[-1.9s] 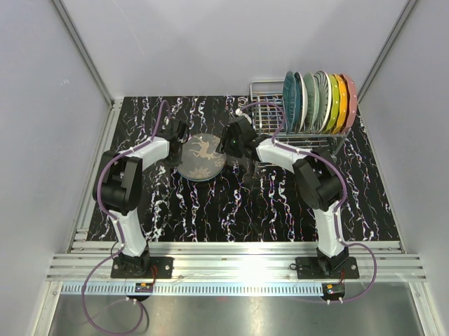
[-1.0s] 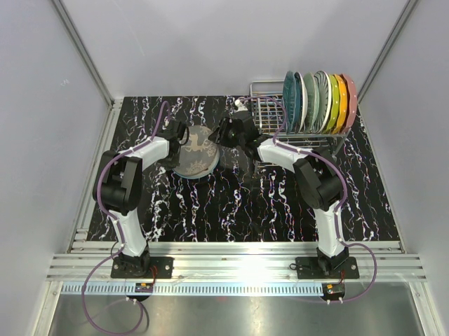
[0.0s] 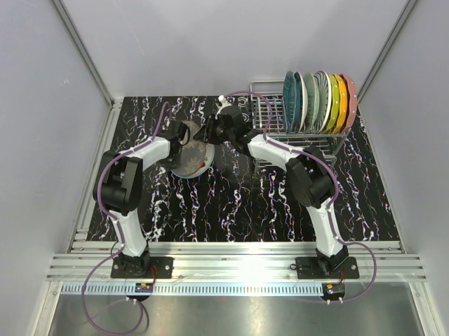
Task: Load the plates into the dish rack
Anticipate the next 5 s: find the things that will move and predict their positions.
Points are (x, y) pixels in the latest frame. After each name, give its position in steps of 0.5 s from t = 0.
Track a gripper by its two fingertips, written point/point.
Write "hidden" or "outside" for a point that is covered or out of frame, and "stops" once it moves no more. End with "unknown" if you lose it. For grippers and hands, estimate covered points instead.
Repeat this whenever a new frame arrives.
grey reindeer plate: (187, 148) (188, 152) (186, 154) (184, 154) (188, 153) (192, 148) (205, 133) (225, 111) (251, 95) (270, 93) (276, 97)
white watermelon-pattern plate: (190, 157) (188, 159) (185, 161) stops
robot's left gripper: (169, 168)/(171, 168) (173, 164)/(175, 165) (173, 162)/(175, 162) (168, 153)/(176, 154) (152, 141)/(172, 140) (146, 139)/(170, 137) (142, 137)/(168, 135) stops
robot's right gripper: (194, 138)/(199, 139) (198, 145)/(204, 146) (201, 151)/(203, 152) (198, 151)/(200, 152) (202, 150)/(204, 150) (207, 144)/(208, 144) (215, 131)/(217, 131) (234, 109)/(237, 109) (269, 90)/(271, 89) (283, 95)/(286, 94) (288, 89)/(290, 89)

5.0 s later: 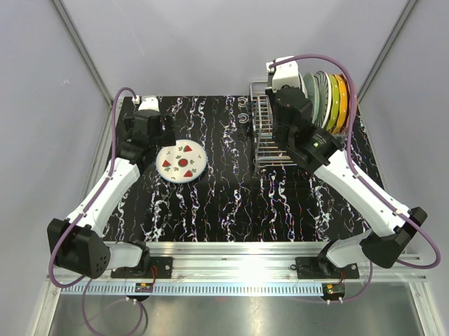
robot's right gripper: (288, 89)/(290, 89) (290, 93)/(292, 92) (284, 93)/(286, 93) (286, 90)/(288, 90) (284, 89)/(288, 89) (278, 89)/(284, 89) (280, 92)/(285, 92) (277, 93)/(284, 93) (274, 94)/(282, 93) (268, 102)/(280, 101) (266, 107)/(280, 106)

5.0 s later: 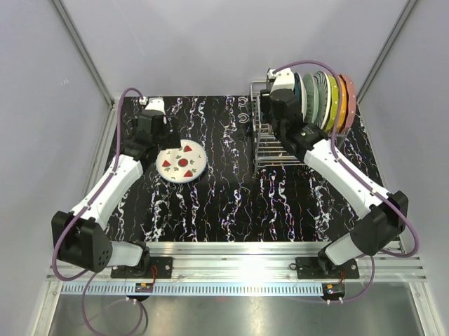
white watermelon-pattern plate: (182, 162) (182, 162) (182, 162) (182, 162) (181, 162) (180, 162) (186, 162) (189, 163) (198, 155) (208, 143) (211, 139)
robot's left gripper: (149, 139)/(175, 138) (150, 140)/(175, 138) (158, 141)/(182, 141) (182, 158)/(203, 165) (192, 171)/(209, 179) (202, 170)/(203, 171) (203, 160)/(203, 160) (198, 149)/(198, 149) (200, 138)/(200, 138) (205, 124)/(205, 124) (211, 120)/(211, 120)
robot's right gripper: (266, 106)/(280, 105) (272, 93)/(291, 91) (279, 91)/(301, 89) (305, 121)/(327, 121) (311, 150)/(332, 149) (315, 156)/(336, 155) (300, 164)/(317, 160) (269, 172)/(282, 165) (228, 180)/(243, 168) (207, 174)/(223, 161) (219, 153)/(227, 150)

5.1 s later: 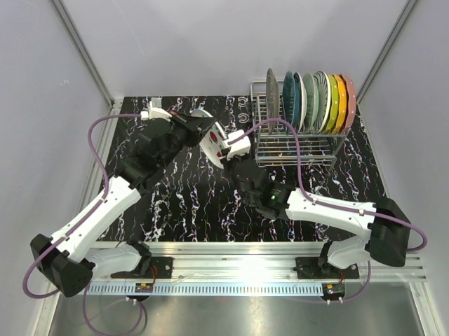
white watermelon-pattern plate: (212, 139) (226, 136) (237, 112) (257, 78) (258, 85) (262, 88) (262, 95) (263, 98) (264, 100) stops
robot's left gripper: (214, 119)/(214, 119) (217, 114)/(223, 105) (188, 113)/(208, 102) (149, 143)/(176, 140) (145, 150)/(173, 150) (145, 150)/(173, 150) (146, 150)/(174, 151) (147, 151)/(175, 151) stops
robot's right gripper: (224, 150)/(229, 149) (237, 144)/(240, 143) (248, 125)/(252, 125) (261, 94)/(265, 95) (265, 96)/(268, 96) (269, 99)/(273, 99) (268, 106)/(271, 106) (264, 107)/(271, 108) (260, 106)/(271, 107) (259, 97)/(275, 98) (271, 89)/(289, 92)

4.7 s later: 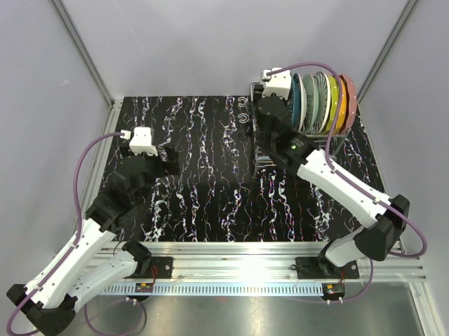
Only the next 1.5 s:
robot's left gripper: (150, 151)/(177, 152) (149, 151)/(177, 152) (136, 153)/(164, 152) (134, 153)/(163, 152)
robot's right gripper: (264, 95)/(279, 96) (273, 89)/(298, 93) (302, 144)/(328, 147) (283, 165)/(309, 167)

